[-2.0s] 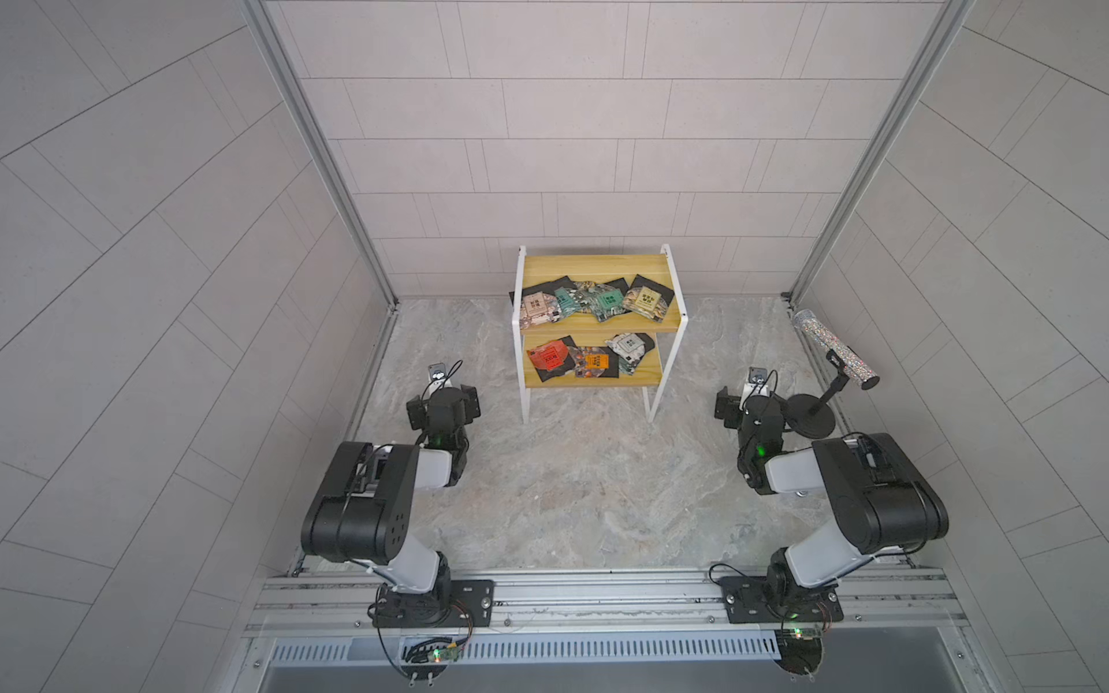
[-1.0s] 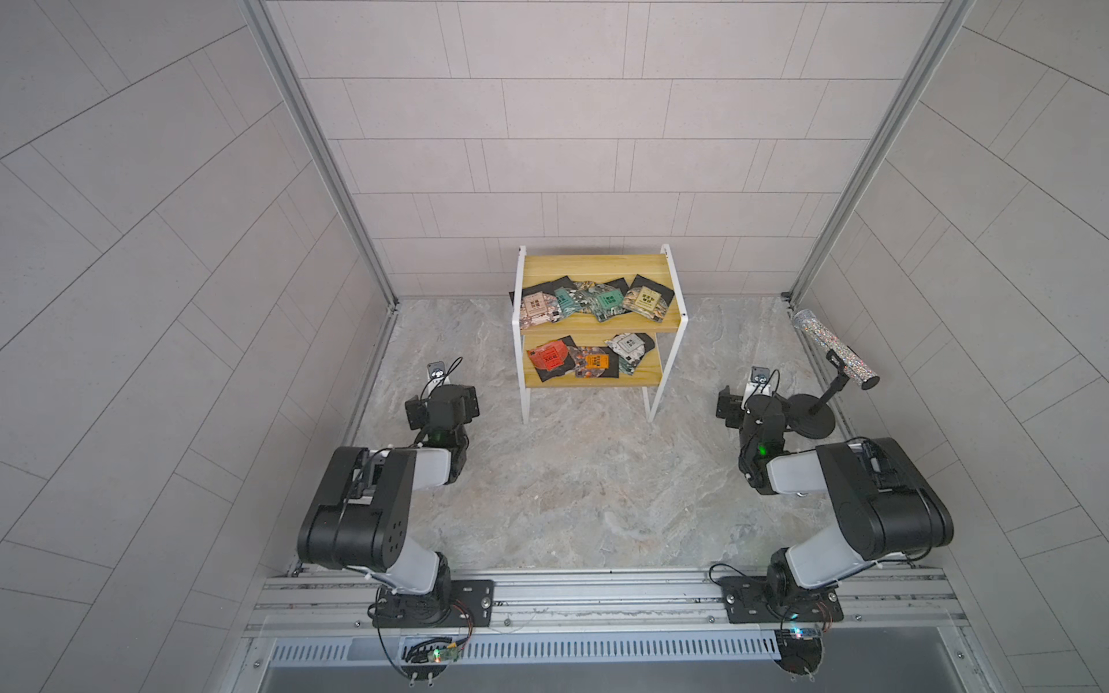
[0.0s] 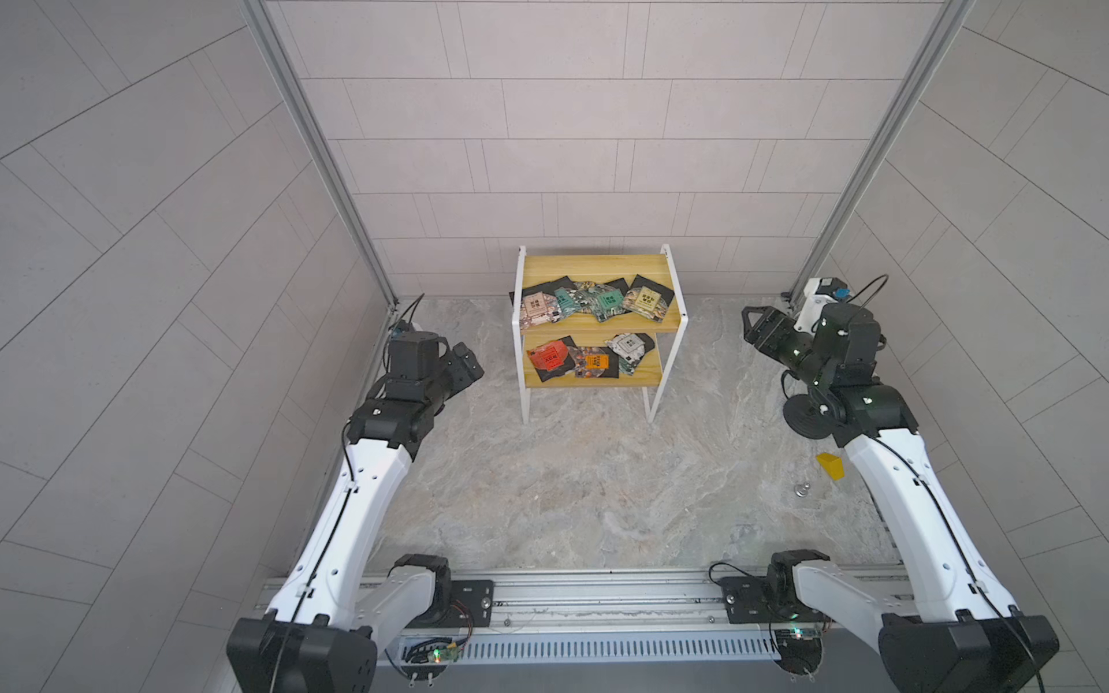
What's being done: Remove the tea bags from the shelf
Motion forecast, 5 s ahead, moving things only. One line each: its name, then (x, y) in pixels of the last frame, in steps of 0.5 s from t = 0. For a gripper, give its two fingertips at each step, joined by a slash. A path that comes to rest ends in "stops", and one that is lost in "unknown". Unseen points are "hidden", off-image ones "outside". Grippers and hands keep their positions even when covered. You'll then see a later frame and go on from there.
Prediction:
yellow-label tea bag: (648, 298) (648, 298) (648, 298) hidden hidden hidden hidden (638, 284) (643, 280) (711, 287) hidden
left gripper: (456, 350)/(478, 371) (461, 324)/(480, 350) (473, 319)/(494, 343) (477, 319)/(498, 343) (478, 319)/(501, 343) (480, 320)/(501, 344) (480, 321)/(501, 345) (482, 322)/(502, 346) (483, 324)/(505, 348) (489, 345)/(510, 368) (496, 382)/(515, 404)
right gripper: (745, 317)/(762, 336) (664, 312)/(683, 338) (636, 307)/(657, 331) (617, 291)/(634, 315) (612, 289)/(626, 315) (622, 295)/(628, 310) (629, 294)/(632, 303) (636, 289)/(640, 297) (646, 285)/(649, 293) (713, 298)/(717, 307) (721, 356)/(725, 363)

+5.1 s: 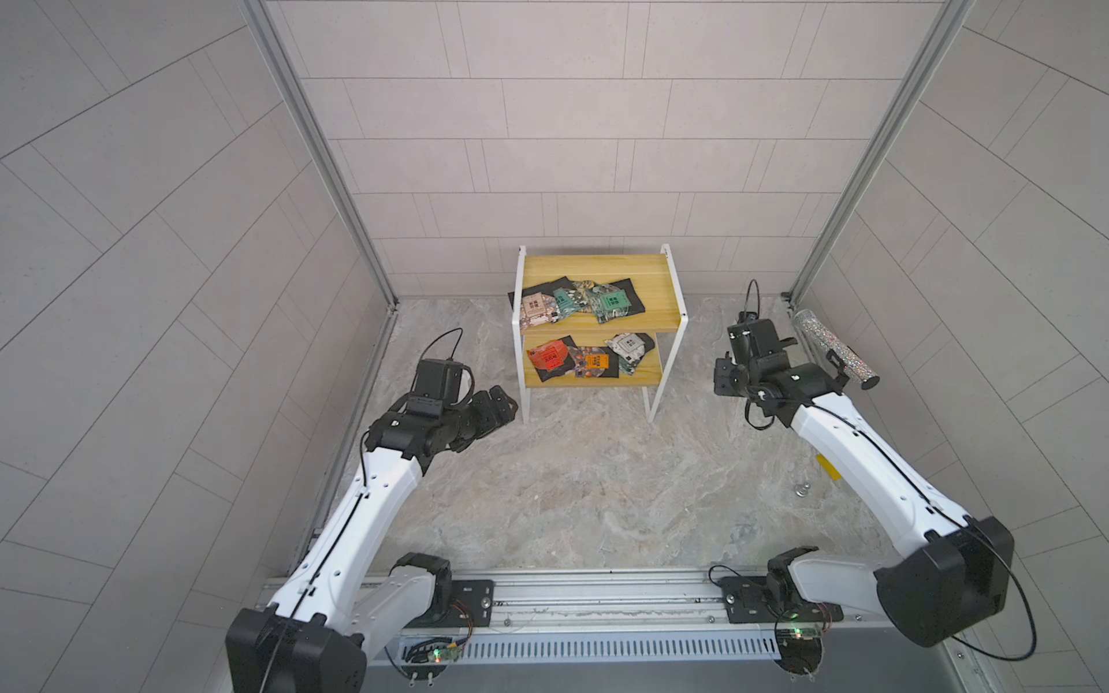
left gripper: (497, 390)/(516, 412) (501, 397)/(520, 419) (502, 398)/(520, 420) (500, 394)/(518, 417) (493, 382)/(512, 405) (485, 350)/(506, 372) (486, 328)/(507, 352) (494, 316)/(515, 340) (496, 319)/(517, 343) (497, 325)/(518, 349) (497, 328)/(518, 353)
right gripper: (719, 369)/(723, 376) (695, 391)/(699, 397) (683, 396)/(693, 404) (685, 387)/(702, 402) (704, 368)/(717, 389) (718, 347)/(730, 372) (676, 321)/(694, 350) (618, 307)/(636, 332) (598, 304)/(614, 329) (590, 303)/(605, 328) (597, 303)/(606, 322)

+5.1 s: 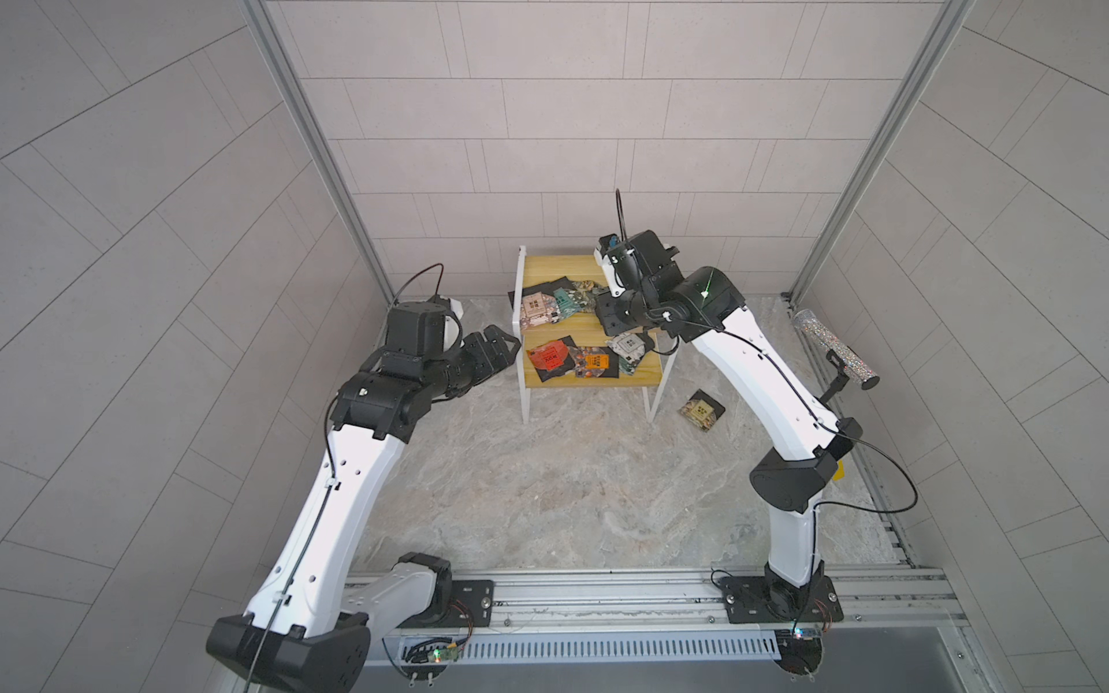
right gripper: (598, 303)/(607, 321) (603, 301)/(608, 312) (609, 300)/(614, 310) (610, 297)/(619, 318) (593, 288)/(605, 315) (594, 288)/(605, 314) (601, 289)/(611, 314) (607, 290)/(616, 315) (610, 291)/(621, 317) (618, 292)/(629, 318) (621, 297)/(631, 317)

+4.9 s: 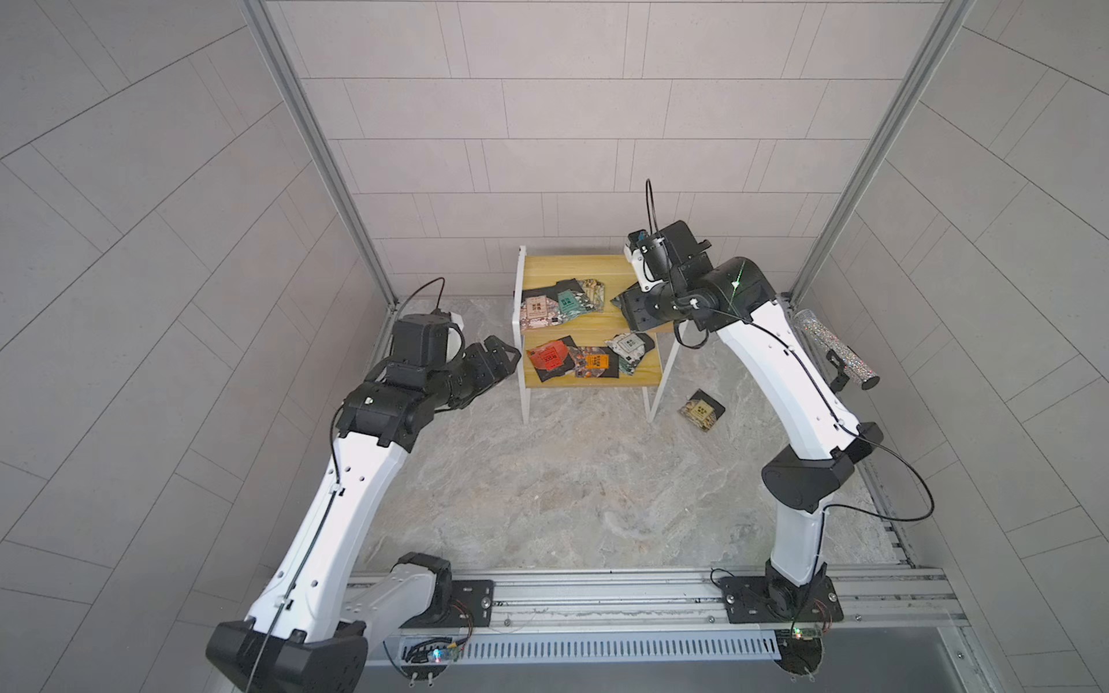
green-label tea bag: (631, 301) (634, 299) (640, 297) (643, 300) (647, 304) hidden hidden hidden hidden hidden (719, 454)
left gripper: (497, 340)/(520, 364) (497, 340)/(520, 364) (497, 341)/(520, 366) (498, 342)/(520, 366) (499, 344)/(520, 369) (507, 373)/(525, 396) (517, 406)/(532, 430) (522, 411)/(535, 435) (522, 411)/(535, 435) (521, 411)/(535, 435) (516, 401)/(530, 426)
right gripper: (620, 296)/(632, 321) (626, 299)/(630, 310) (634, 299)/(638, 307) (637, 302)/(640, 311) (645, 309)/(648, 317) (683, 365)/(687, 374) (717, 434)/(720, 443) (711, 454)/(716, 461) (702, 451)/(710, 461) (700, 444)/(712, 461) (699, 422)/(711, 443)

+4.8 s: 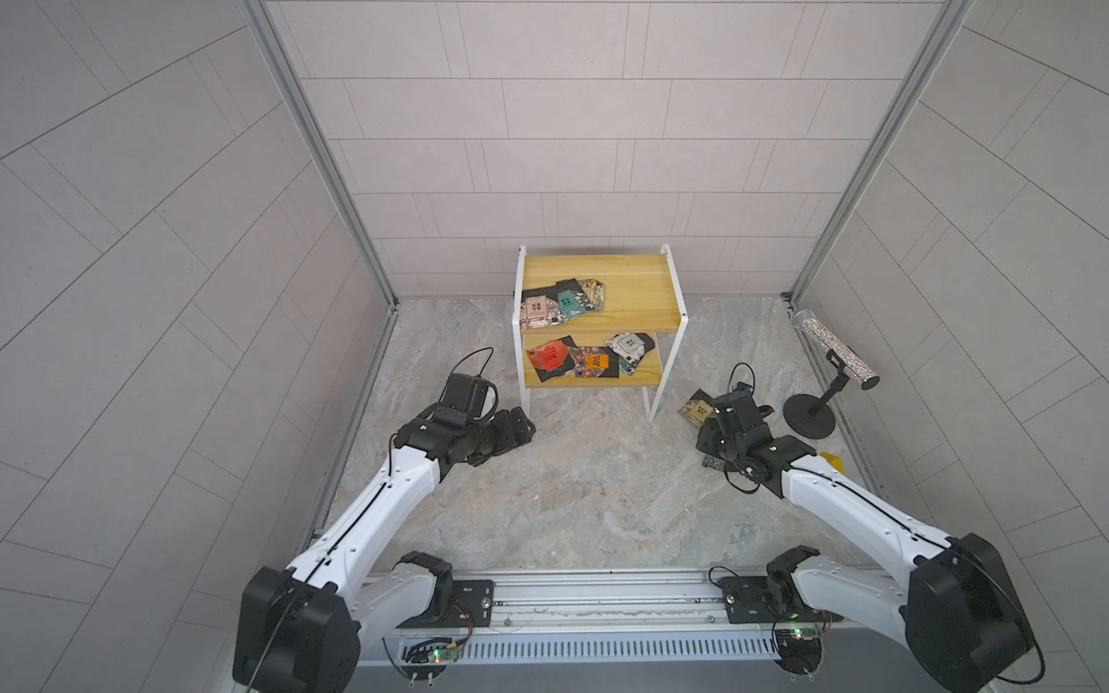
beige patterned tea bag: (586, 295) (586, 295) (586, 295) (586, 295) (586, 295) (586, 295) (596, 291) (605, 292) (608, 293) hidden hidden
left gripper: (520, 411)/(534, 435) (508, 383)/(524, 409) (498, 342)/(516, 368) (503, 315)/(520, 342) (504, 308)/(523, 336) (506, 310)/(523, 338) (506, 310)/(525, 338) (507, 311)/(526, 338) (506, 315)/(525, 341) (498, 331)/(517, 357) (487, 340)/(506, 365)
right gripper: (700, 435)/(712, 454) (696, 396)/(708, 421) (667, 353)/(685, 381) (619, 316)/(636, 339) (587, 291)/(603, 315) (593, 289)/(603, 312) (608, 288)/(613, 303) (616, 288)/(621, 303) (607, 296)/(620, 322) (570, 336)/(590, 358) (554, 357)/(577, 375)

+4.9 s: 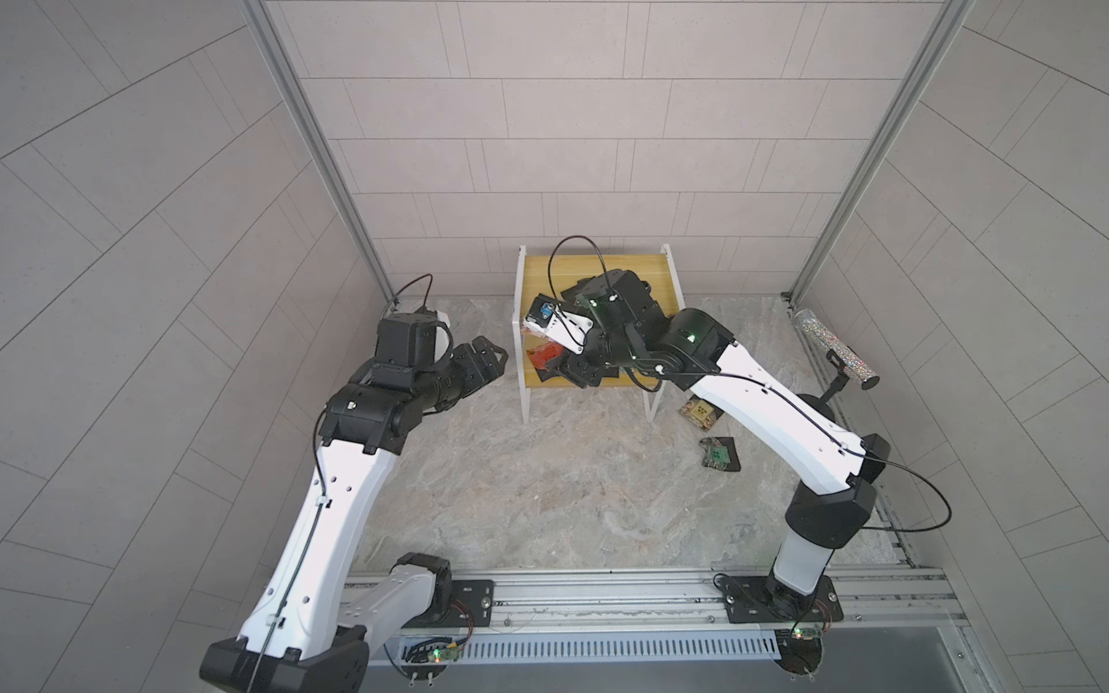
pink-label tea bag: (548, 317) (548, 317) (548, 317) (548, 316) (548, 315) (554, 308) (599, 317) (639, 338) (662, 408) hidden hidden
left gripper: (487, 340)/(506, 364) (485, 343)/(506, 367) (487, 345)/(506, 369) (487, 348)/(507, 371) (487, 350)/(508, 372) (487, 348)/(508, 372) (495, 367)/(513, 392) (505, 387)/(521, 413) (526, 415)/(537, 441) (529, 421)/(539, 449) (527, 423)/(537, 450)
right gripper: (556, 357)/(579, 376) (544, 355)/(568, 371) (541, 350)/(563, 364) (545, 344)/(560, 354) (549, 339)/(558, 344) (556, 331)/(563, 334) (602, 339)/(609, 342) (644, 359)/(651, 362) (667, 427)/(674, 431) (652, 468)/(659, 473) (627, 478)/(634, 483)

